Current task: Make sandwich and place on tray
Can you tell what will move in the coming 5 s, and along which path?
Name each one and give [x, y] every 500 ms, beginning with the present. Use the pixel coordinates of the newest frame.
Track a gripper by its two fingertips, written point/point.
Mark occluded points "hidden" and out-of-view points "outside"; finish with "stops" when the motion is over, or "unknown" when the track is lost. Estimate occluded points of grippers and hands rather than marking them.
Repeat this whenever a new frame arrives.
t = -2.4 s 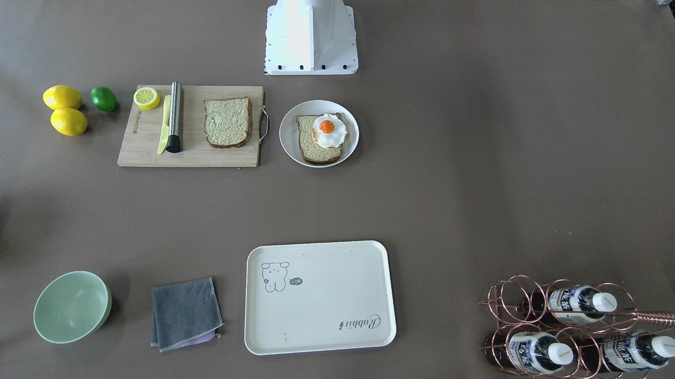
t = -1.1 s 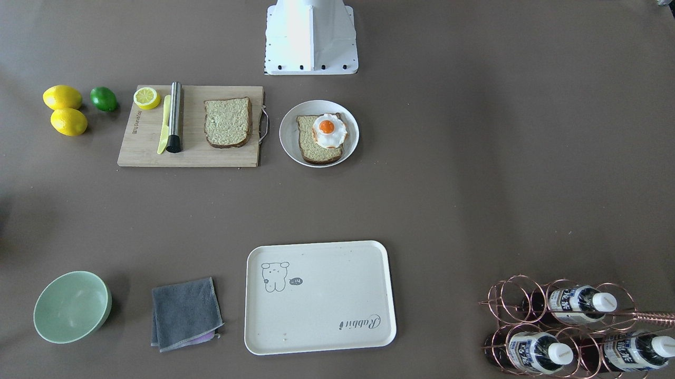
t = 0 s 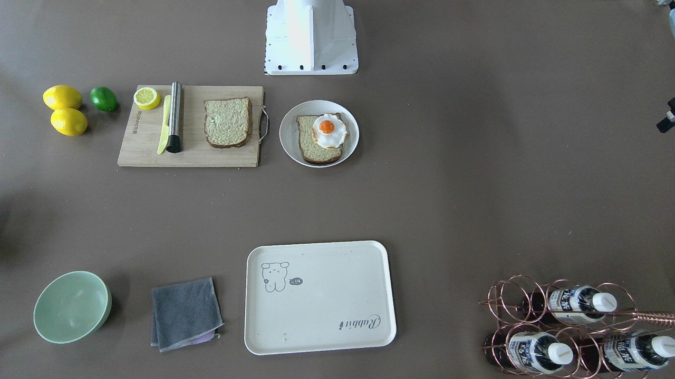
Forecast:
robot's left gripper: outside/[658, 132] [620, 146]/[589, 135] [558, 144]/[529, 133] [467, 148]/[437, 140] [438, 145]/[409, 138] [438, 146]/[408, 138] [437, 145]/[408, 138] stops
robot's right gripper: outside outside [32, 153]/outside [146, 145]/[114, 158] [233, 126]/[203, 139] [270, 115]/[239, 125] [260, 117]/[230, 126] [233, 118]/[202, 124] [225, 114]/[196, 119] [223, 116]/[205, 120] [217, 119]/[216, 119]

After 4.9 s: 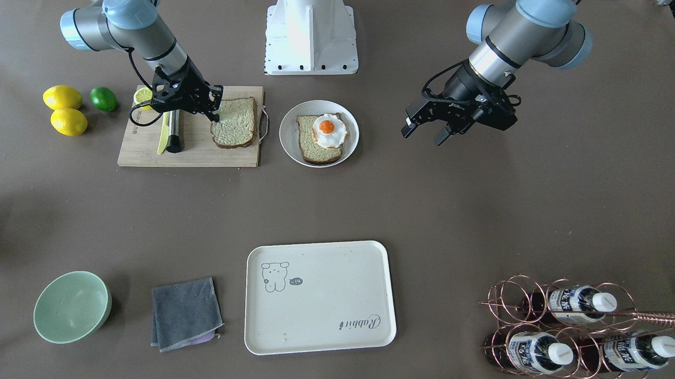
plain bread slice: [234, 122] [240, 117] [270, 115] [307, 114] [320, 125] [326, 136] stops
robot's left gripper: [433, 143]/[403, 135] [432, 143]/[402, 136] [433, 144]/[403, 136] [433, 144]/[403, 137] [433, 145]/[403, 138] [432, 148]/[402, 141] [425, 150]/[396, 143] [406, 145]/[377, 138] [378, 133]/[354, 126] [368, 131]/[352, 127] [366, 134]/[353, 130]
robot's right gripper: [217, 119]/[215, 120] [221, 113]/[220, 113] [247, 105]/[246, 106] [287, 107]/[286, 108] [306, 116]/[305, 116] [307, 133]/[306, 134] [311, 131]/[287, 141] [291, 129]/[260, 142] [253, 135]/[222, 148] [242, 136]/[211, 149] [242, 139]/[210, 151]

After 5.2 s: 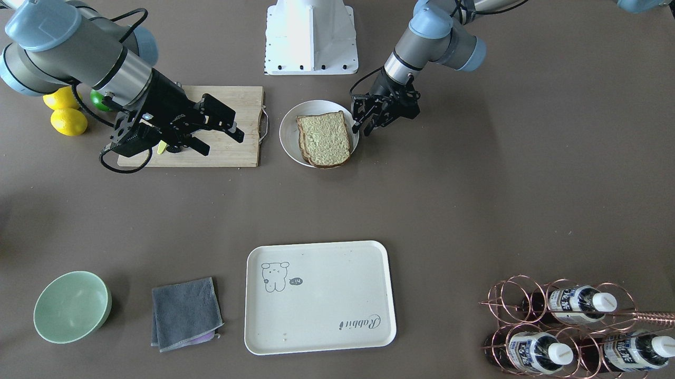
plain bread slice: [324, 139] [323, 137] [321, 136] [330, 155] [338, 200] [336, 250] [334, 298] stops
white round plate: [319, 134] [317, 132] [316, 130] [324, 149] [329, 195] [326, 245] [323, 294] stops
bread slice with egg topping: [320, 139] [318, 137] [317, 136] [325, 155] [331, 200] [328, 248] [325, 295] stops
robot's left gripper: [364, 134]/[353, 131] [355, 132]/[355, 131] [352, 129]/[352, 129] [361, 143]/[361, 143] [379, 184]/[378, 184] [357, 239]/[357, 239] [360, 265]/[359, 265] [359, 266]/[358, 266] [373, 261]/[350, 268] [400, 247]/[372, 255] [471, 202]/[433, 207]
robot's right gripper: [241, 139]/[210, 151] [241, 141]/[209, 153] [239, 142]/[208, 153] [234, 138]/[203, 150] [229, 133]/[199, 145] [228, 135]/[197, 146] [226, 138]/[196, 149] [226, 143]/[195, 153] [224, 145]/[194, 155] [213, 150]/[182, 159] [153, 175]/[118, 182]

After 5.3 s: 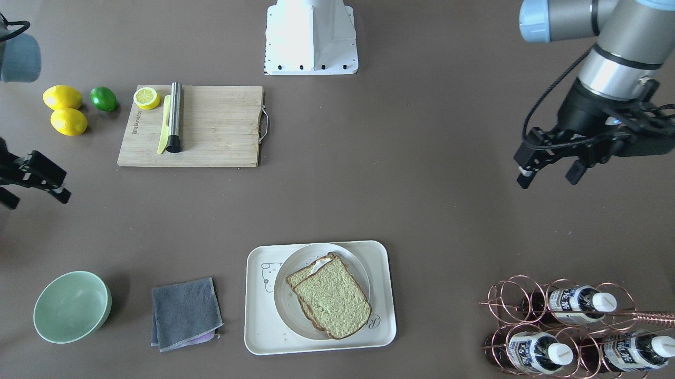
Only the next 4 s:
robot's left gripper: [565, 183]/[520, 186] outside/[668, 166] outside outside outside outside outside outside outside
robot's right gripper: [64, 199]/[16, 204] outside outside outside outside outside outside outside outside

